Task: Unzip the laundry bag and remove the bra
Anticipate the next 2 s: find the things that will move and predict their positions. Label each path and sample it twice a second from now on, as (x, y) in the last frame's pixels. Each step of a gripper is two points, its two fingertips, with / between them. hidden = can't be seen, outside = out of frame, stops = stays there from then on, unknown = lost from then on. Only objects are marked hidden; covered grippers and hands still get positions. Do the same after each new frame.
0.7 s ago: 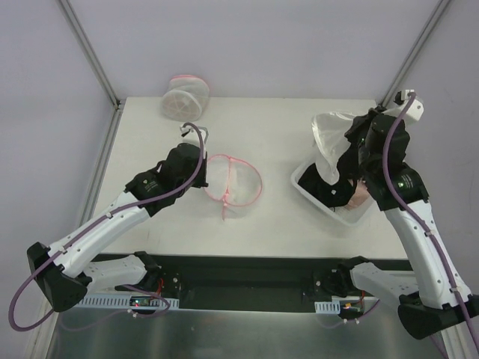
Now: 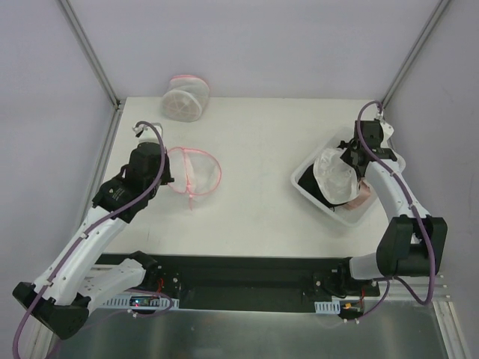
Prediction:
white mesh laundry bag with pink zipper: (194, 174) (183, 177) (174, 178) (163, 181) (159, 183)
robot's left gripper: (164, 165)/(165, 165) (151, 170)/(152, 170) (139, 165)/(140, 165) (152, 163)/(181, 162) (174, 163)/(198, 168)
robot's right gripper: (347, 157)/(352, 160) (349, 140)/(368, 154) (355, 140)/(376, 155) (342, 152)/(365, 165) (293, 166)/(321, 166)

